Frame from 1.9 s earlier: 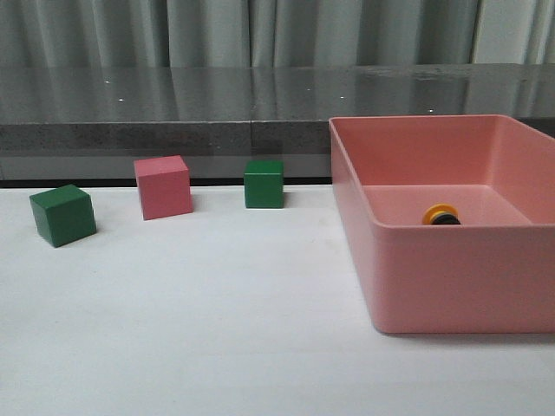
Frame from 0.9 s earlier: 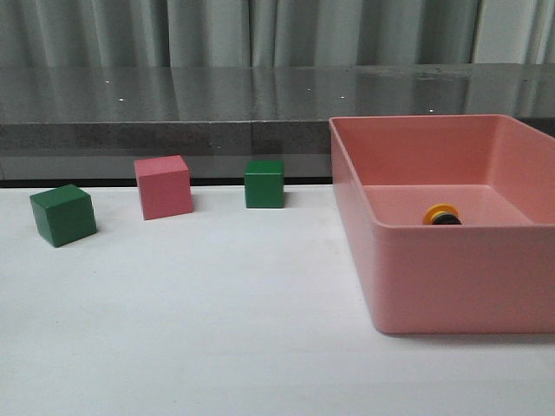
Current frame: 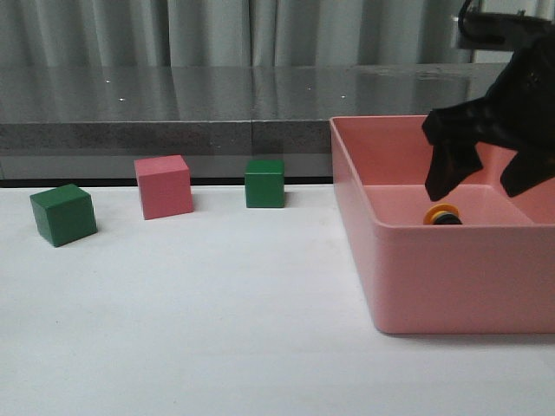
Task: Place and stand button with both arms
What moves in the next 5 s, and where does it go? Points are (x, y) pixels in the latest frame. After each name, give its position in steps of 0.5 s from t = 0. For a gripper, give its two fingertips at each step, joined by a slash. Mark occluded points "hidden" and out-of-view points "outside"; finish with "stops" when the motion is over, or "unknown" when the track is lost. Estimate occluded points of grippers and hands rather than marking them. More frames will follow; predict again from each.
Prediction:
yellow-capped push button: (447, 228) (447, 228) (321, 201) (196, 174) (163, 254) (166, 269) stops
robot's right gripper: (442, 192)/(504, 192) (448, 258)/(482, 257) (402, 126)/(436, 127) (199, 134)/(217, 122) (176, 276)/(187, 255) (169, 274)/(189, 242) (225, 105)/(225, 105) outside outside stops

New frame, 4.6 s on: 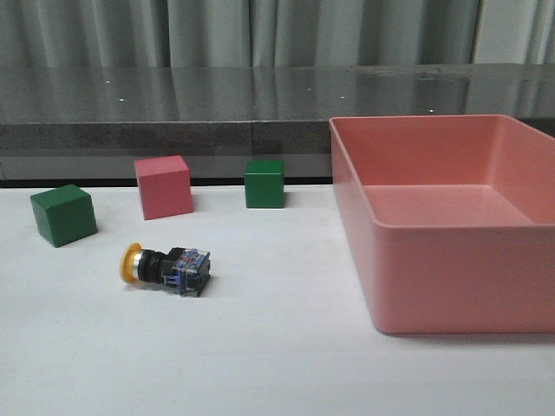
yellow-capped push button: (166, 269) (166, 269) (166, 269) (166, 269) (166, 269) (166, 269) (166, 270) (134, 172) (127, 85) (116, 164) (120, 208)
robot's left gripper: outside outside (13, 106)/(13, 106) (84, 136)/(111, 161) (139, 202)/(144, 237) (161, 257)/(164, 293) (164, 277)/(167, 304) (127, 188)/(134, 205) (98, 87)/(99, 103) (95, 141)/(82, 163) (133, 195)/(113, 215)

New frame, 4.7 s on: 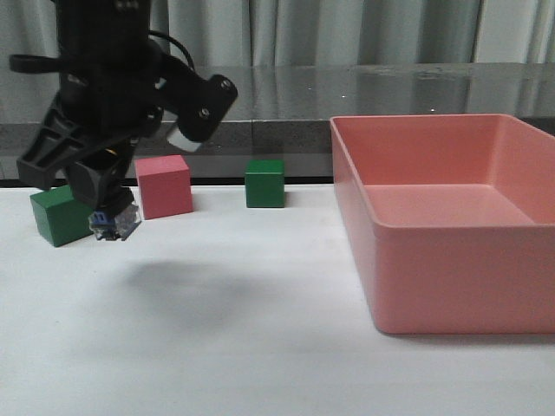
yellow-capped push button: (112, 196) (125, 216) (139, 237) (153, 251) (159, 256) stops
robot's left gripper: (110, 178)/(91, 198) (136, 196)/(115, 217) (139, 222)/(118, 243) (159, 227)/(130, 260) (144, 188)/(105, 230) outside outside outside stops

